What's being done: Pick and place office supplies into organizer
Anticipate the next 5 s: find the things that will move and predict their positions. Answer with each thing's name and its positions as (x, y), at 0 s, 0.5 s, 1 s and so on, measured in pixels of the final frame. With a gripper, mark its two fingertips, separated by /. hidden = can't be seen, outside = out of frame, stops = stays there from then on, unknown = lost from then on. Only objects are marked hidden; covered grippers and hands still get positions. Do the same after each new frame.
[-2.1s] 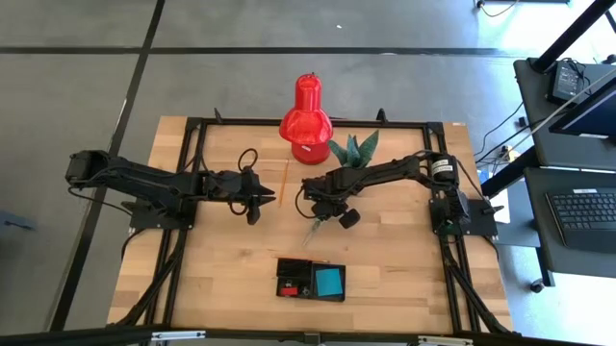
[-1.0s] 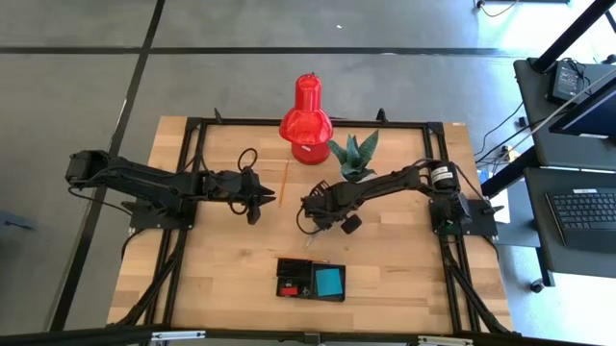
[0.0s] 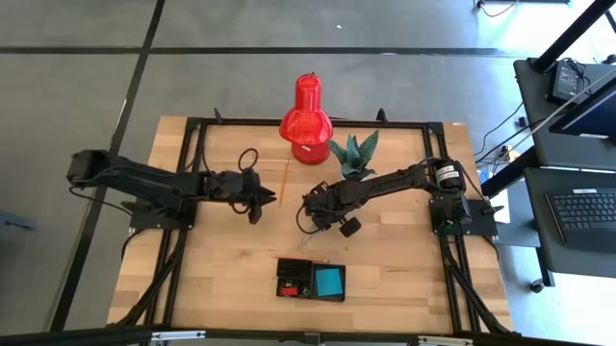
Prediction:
robot's left gripper: (275, 194)/(277, 199) (298, 210)/(298, 214) (309, 216)/(309, 220) (304, 220)/(305, 224) (309, 225)/(309, 229) (309, 233)/(309, 237) (304, 224)/(304, 228) (302, 219)/(302, 224) (302, 219)/(302, 229) stops
robot's right gripper: (330, 213)/(329, 212) (328, 215)/(327, 214) (333, 216)/(333, 215) (332, 217)/(332, 216) (335, 222)/(335, 221) (335, 225)/(335, 225) (336, 229)/(337, 229) (336, 229)/(337, 229) (336, 229)/(336, 229) (336, 229)/(336, 228) (335, 223)/(335, 222)

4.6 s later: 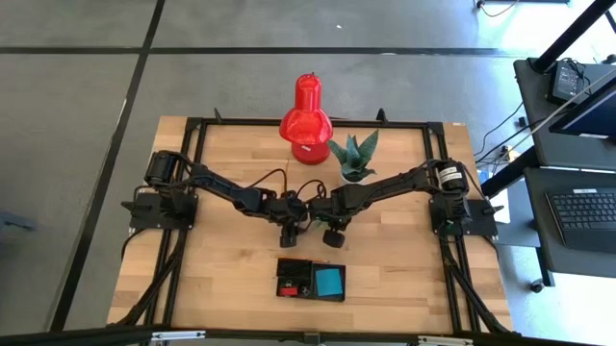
robot's right gripper: (335, 229)/(335, 228) (334, 224)/(334, 223) (341, 217)/(341, 216) (347, 232)/(347, 232) (340, 226)/(340, 224) (335, 228)/(334, 216) (337, 225)/(335, 214) (337, 227)/(335, 215) (337, 228)/(336, 219) stops

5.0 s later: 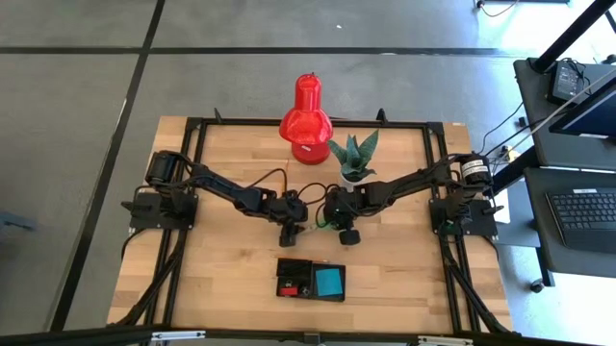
green-handled scissors: (320, 226) (317, 227) hidden hidden hidden (313, 226) (304, 234) (304, 245) (303, 252) stops
robot's left gripper: (302, 221)/(302, 229) (301, 214)/(300, 224) (286, 197)/(287, 207) (269, 194)/(272, 203) stops
robot's right gripper: (334, 226)/(333, 221) (335, 225)/(334, 221) (337, 224)/(336, 219) (334, 214)/(333, 208) (334, 213)/(333, 208) (334, 218)/(332, 213) (321, 223)/(319, 218) (322, 236)/(318, 232) (322, 243)/(319, 240) stops

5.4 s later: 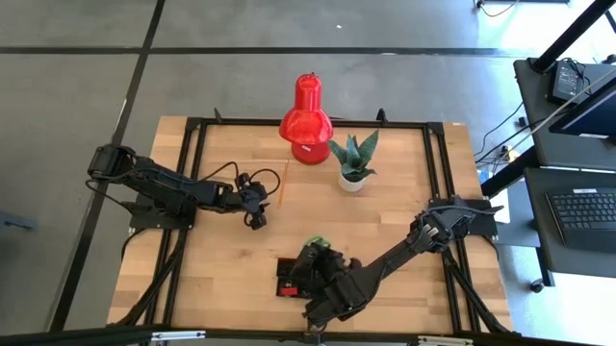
robot's left gripper: (267, 196)/(270, 204) (266, 196)/(269, 204) (265, 196)/(268, 204) (265, 196)/(268, 204) (265, 196)/(268, 204) (265, 196)/(268, 204) (266, 197)/(269, 205) (276, 231)/(274, 241) (270, 243)/(269, 253) (274, 252)/(274, 262) (273, 255)/(273, 259)
robot's right gripper: (319, 245)/(314, 244) (315, 245)/(311, 244) (314, 253)/(309, 252) (315, 257)/(310, 255) (318, 258)/(308, 255) (320, 261)/(310, 255) (334, 257)/(328, 243) (353, 224)/(352, 208) (355, 216)/(356, 201) stops

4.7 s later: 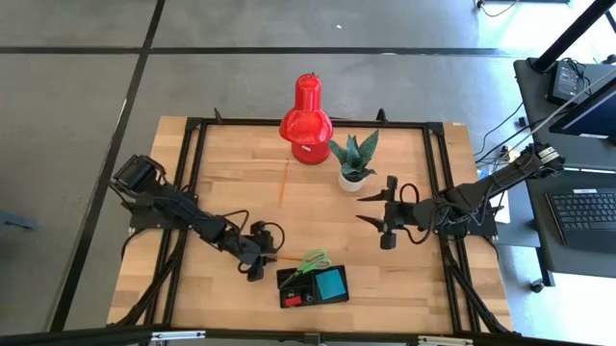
orange pencil: (301, 259) (301, 259) (301, 257) (303, 249) (305, 234) stops
robot's left gripper: (274, 252)/(274, 260) (272, 255)/(271, 261) (271, 254)/(270, 258) (273, 250)/(273, 250) (278, 235)/(278, 235) stops
robot's right gripper: (356, 216)/(358, 201) (356, 216)/(358, 201) (356, 216)/(358, 201) (356, 216)/(358, 201) (355, 219)/(358, 207) (349, 218)/(353, 207) (340, 228)/(342, 217) (333, 232)/(334, 221) (331, 234)/(331, 223) (331, 232)/(331, 225) (331, 230)/(331, 228)

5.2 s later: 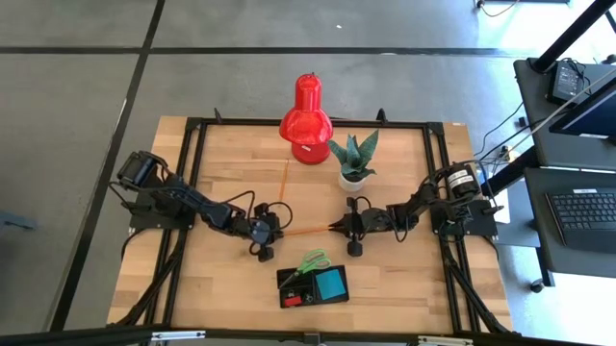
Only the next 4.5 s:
orange pencil: (308, 230) (310, 225) (315, 219) (313, 220) (316, 241) (317, 260) (311, 272) (306, 275) (302, 277) (299, 279)
robot's left gripper: (281, 233)/(281, 235) (275, 224)/(275, 231) (265, 219)/(266, 227) (262, 218)/(263, 225) (262, 214)/(264, 221) (262, 213)/(264, 220) (254, 213)/(257, 219) stops
robot's right gripper: (331, 230)/(331, 228) (330, 226)/(330, 224) (332, 220)/(332, 218) (334, 217)/(334, 216) (339, 241)/(338, 240) (335, 258)/(334, 257) (334, 269)/(333, 268) (326, 268)/(325, 266) (319, 271)/(318, 270) (318, 273)/(317, 270)

